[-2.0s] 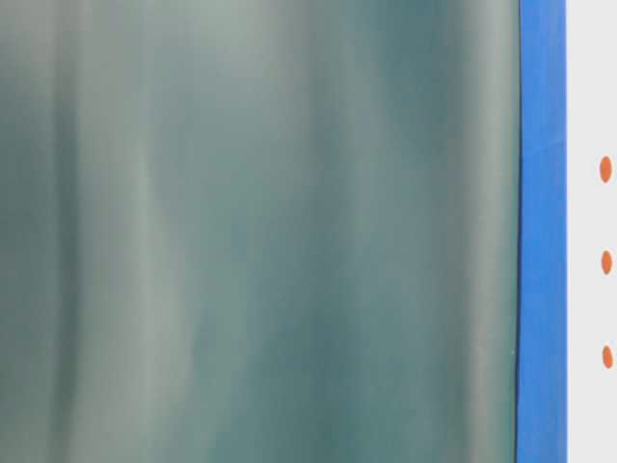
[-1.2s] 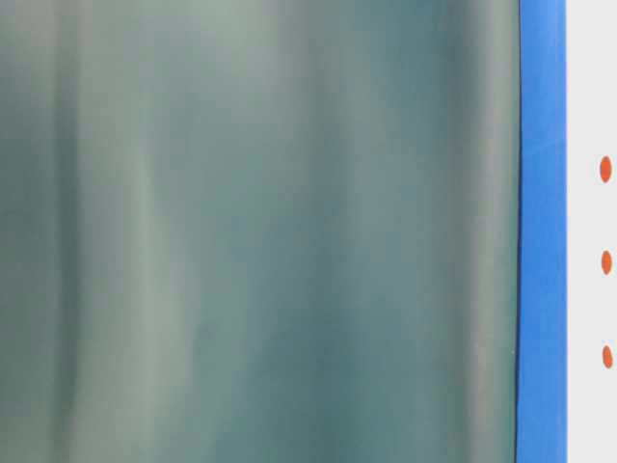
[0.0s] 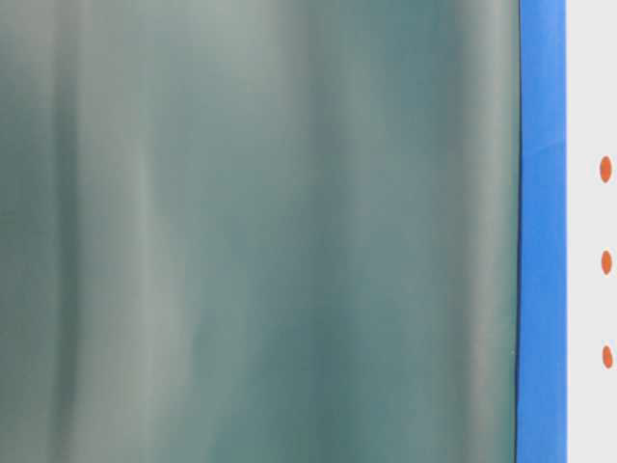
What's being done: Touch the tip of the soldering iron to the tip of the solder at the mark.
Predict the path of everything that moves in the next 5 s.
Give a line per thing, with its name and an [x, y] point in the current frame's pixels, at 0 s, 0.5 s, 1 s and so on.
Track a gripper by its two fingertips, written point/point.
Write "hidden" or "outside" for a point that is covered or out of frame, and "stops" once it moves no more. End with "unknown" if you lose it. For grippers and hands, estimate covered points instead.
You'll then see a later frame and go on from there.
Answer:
red-handled soldering iron: hidden hidden hidden hidden [538, 77] [493, 95] [476, 120] [476, 135] [475, 138] [479, 144] [527, 191]
yellow solder wire: hidden hidden hidden hidden [605, 427] [578, 425] [570, 429] [595, 423] [610, 418] stops
robot's right gripper: outside outside outside outside outside [468, 62]/[468, 62] [467, 92]/[466, 91] [464, 122]/[463, 120] [464, 122]/[463, 120] [470, 124]/[469, 123] [511, 179]/[508, 176]

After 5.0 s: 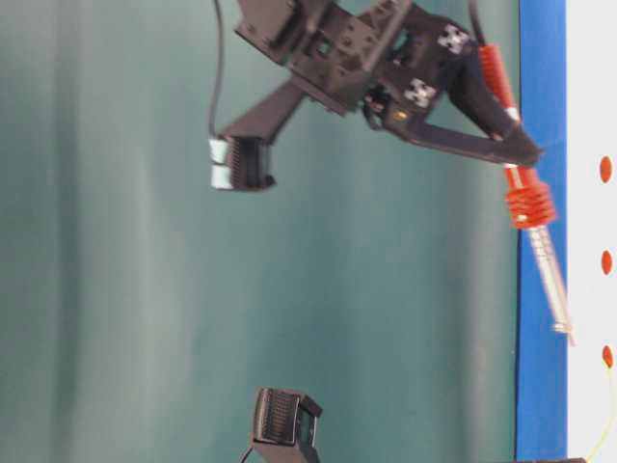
red-handled soldering iron: [527, 192] [557, 200] [557, 200] [557, 200] [557, 200] [557, 200] [557, 200] [557, 200] [531, 180] [469, 132] [463, 118]
yellow solder wire: [612, 417] [612, 417] [613, 416] [614, 414] [614, 414] [611, 416] [594, 425] [534, 425] [498, 433] [504, 430] [529, 399]
robot's left gripper: outside outside outside outside outside outside outside outside outside outside [469, 459]/[469, 459]
robot's right gripper: [512, 179]/[509, 176] [546, 188]/[542, 185] [546, 188]/[542, 185] [545, 188]/[541, 186] [545, 188]/[541, 186] [545, 188]/[541, 186] [545, 188]/[541, 186] [545, 188]/[541, 186] [527, 186]/[523, 184] [455, 105]/[452, 105] [453, 87]/[451, 87]

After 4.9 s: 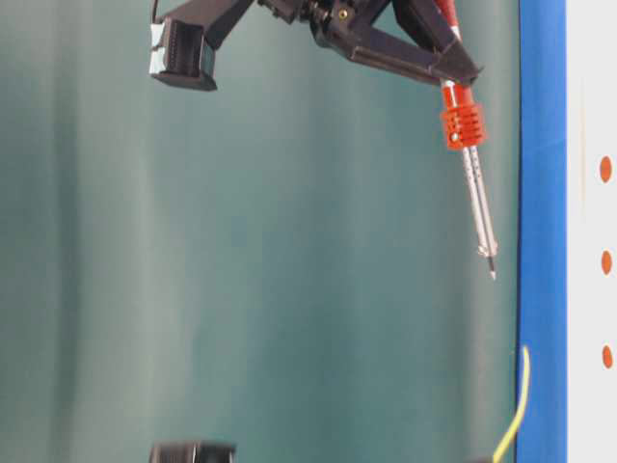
red-handled soldering iron: [464, 120] [461, 108] [467, 106] [472, 103] [528, 104] [562, 105] [563, 108] stops
yellow solder wire: [522, 408] [567, 352] [572, 363] [577, 373] stops
robot's left gripper: outside [550, 352]/[552, 349] [555, 360]/[557, 357] [564, 369]/[566, 366] stops
robot's right gripper: [453, 93]/[451, 93] [450, 73]/[447, 73] [454, 69]/[451, 69] [462, 64]/[459, 64] [554, 63]/[549, 64] [551, 76]/[546, 76] [550, 81]/[545, 82] [557, 81]/[552, 81] stops

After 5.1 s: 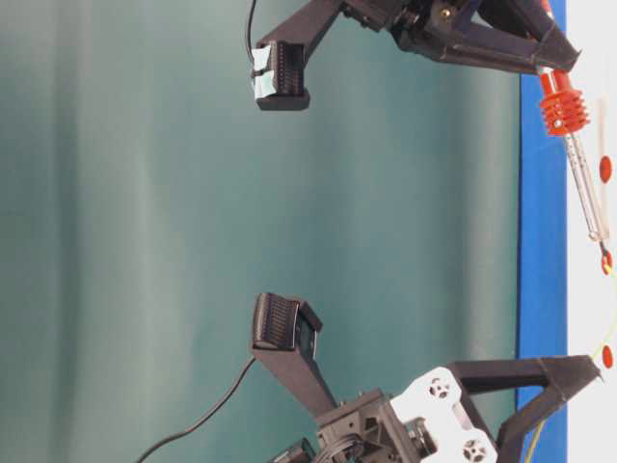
red-handled soldering iron: [564, 111] [564, 111] [564, 111] [560, 114] [497, 64] [510, 56] [511, 56] [515, 55] [532, 56] [578, 57] [578, 57]
yellow solder wire: [577, 373] [577, 373] [548, 371] [520, 382] [520, 382] [518, 376] [510, 334] [536, 312] stops
robot's left gripper: [565, 368]/[567, 366] [566, 369]/[568, 366] [527, 377]/[528, 375] [475, 418]/[475, 417] [476, 419]/[476, 418] [473, 413]/[473, 411] [492, 291]/[492, 287] [562, 253]/[564, 248] stops
robot's right gripper: [557, 81]/[552, 82] [557, 82]/[552, 82] [557, 82]/[552, 82] [553, 84]/[548, 84] outside outside outside outside outside outside outside

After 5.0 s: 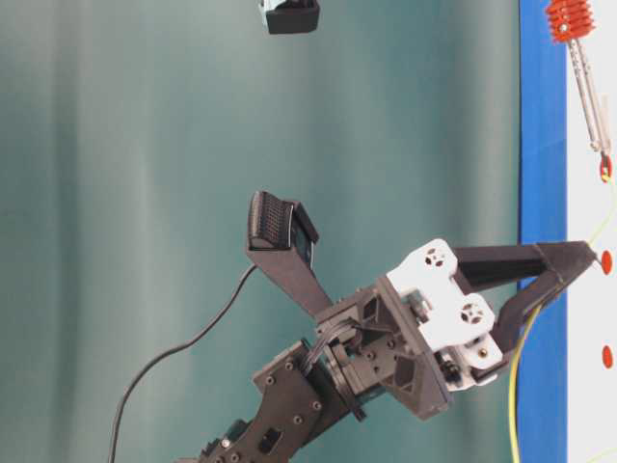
red-handled soldering iron: [578, 57] [578, 57] [577, 57] [577, 57] [577, 57] [577, 57] [577, 57] [577, 57] [561, 56] [521, 54] [481, 52]
yellow solder wire: [536, 312] [536, 312] [536, 312] [536, 312] [536, 313] [536, 315] [536, 317] [492, 345] [453, 372] [459, 371] [465, 371]
robot's left gripper: [563, 254]/[565, 249] [562, 253]/[564, 248] [562, 253]/[564, 248] [562, 253]/[564, 248] [563, 254]/[565, 249] [562, 253]/[564, 248] [561, 253]/[563, 248] [486, 309]/[486, 306] [407, 389]/[405, 387] [411, 400]/[409, 400] [414, 406]/[412, 406]

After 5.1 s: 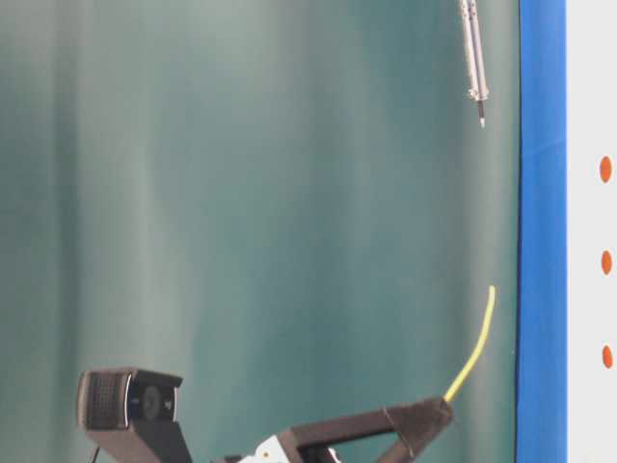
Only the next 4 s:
red-handled soldering iron: [474, 51] [522, 29] [550, 16] hidden hidden hidden hidden hidden hidden
robot's left gripper: [415, 412]/[414, 412] outside outside outside outside outside outside outside outside

